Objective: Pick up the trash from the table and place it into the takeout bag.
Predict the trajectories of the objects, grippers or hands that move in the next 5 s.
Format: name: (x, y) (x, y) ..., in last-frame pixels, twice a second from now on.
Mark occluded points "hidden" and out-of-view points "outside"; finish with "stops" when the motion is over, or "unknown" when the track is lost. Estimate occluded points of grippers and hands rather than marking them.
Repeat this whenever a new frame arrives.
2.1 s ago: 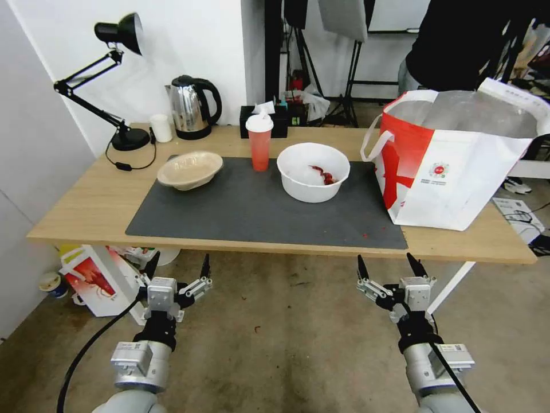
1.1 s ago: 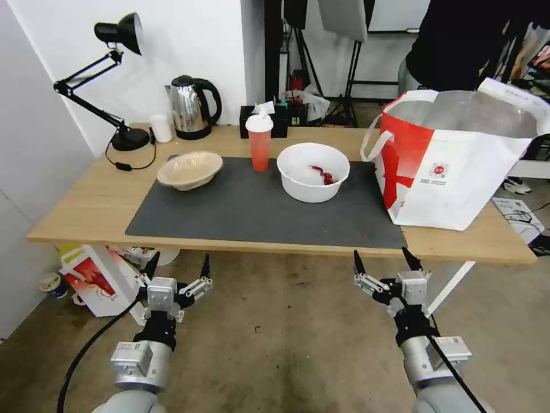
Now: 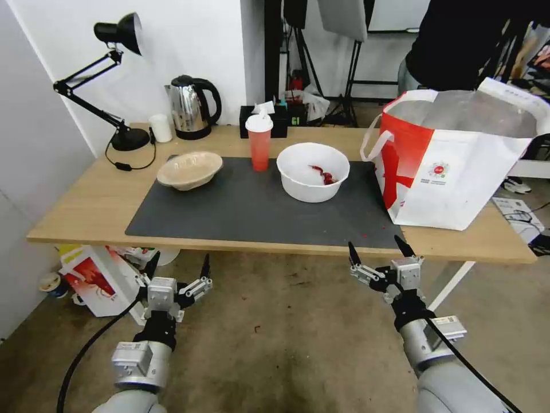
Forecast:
robot's right gripper: (375, 246) (376, 246) (377, 247) (377, 233) (373, 211) (357, 154) (323, 154) (298, 162) (292, 165) stops

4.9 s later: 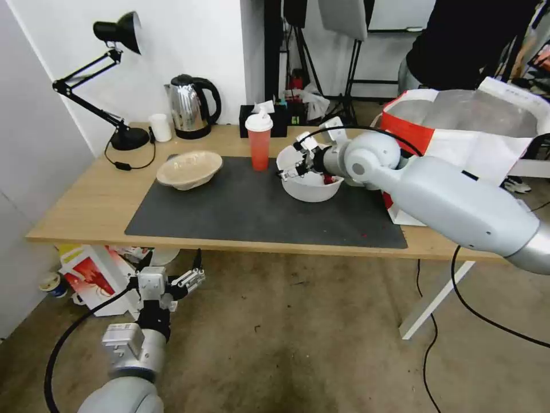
white plastic bowl with food scraps: (313, 172) (313, 172) (313, 172) (313, 172) (313, 172) (313, 172) (313, 172) (313, 172) (315, 170) (317, 165) (320, 152)
robot's right gripper: (293, 165) (288, 168) (287, 171) (296, 175) (301, 177) (300, 178) (300, 180) (300, 185) (299, 189) (300, 190) (291, 176)

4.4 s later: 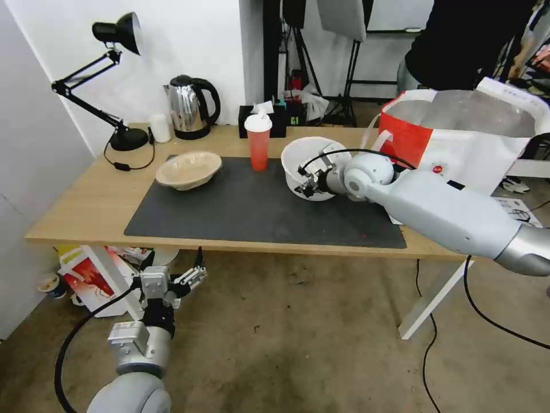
white plastic bowl with food scraps: (316, 168) (320, 155) (323, 141) (327, 128) (349, 101) (371, 75) (396, 65) (425, 80) (455, 96) (455, 114) (442, 134)
robot's right gripper: (300, 190) (291, 180) (296, 166) (299, 135) (305, 84) (325, 61) (378, 70) (420, 86) (432, 104) (428, 112) (424, 112)

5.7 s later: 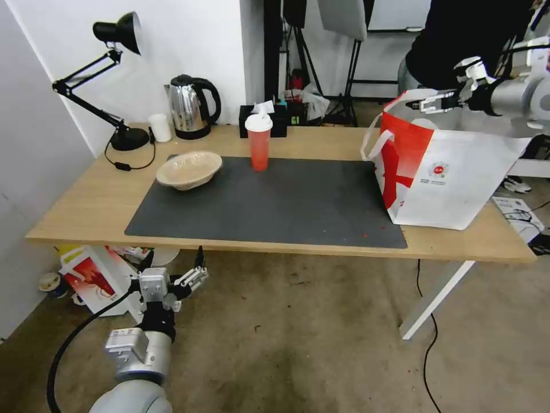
robot's right gripper: (430, 99) (446, 77) (414, 88) (433, 135) (445, 193) (423, 244) (407, 260) (398, 266) stops

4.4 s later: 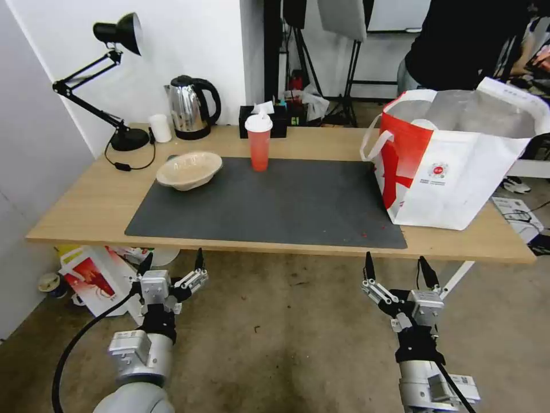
robot's right gripper: (396, 263) (394, 264) (373, 255) (327, 211) (295, 169) (286, 154) (285, 140) (279, 137) (270, 139) (262, 138) (265, 137)

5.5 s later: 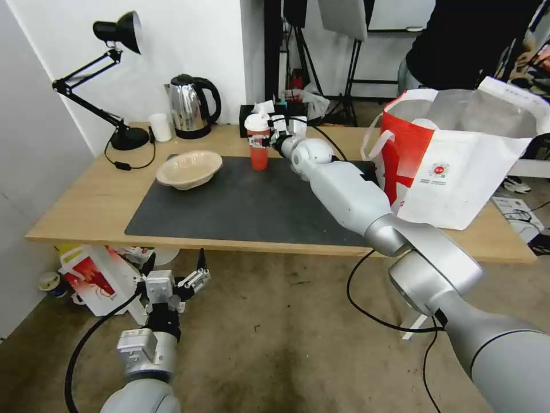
red drink cup with white lid: (259, 141) (257, 140) (256, 139) (265, 123) (298, 83) (365, 31) (405, 40) (439, 65) (474, 90) (474, 105) (469, 113)
robot's right gripper: (263, 135) (258, 137) (254, 142) (264, 139) (275, 104) (369, 35) (448, 40) (488, 59) (485, 90) (475, 111) (481, 98)

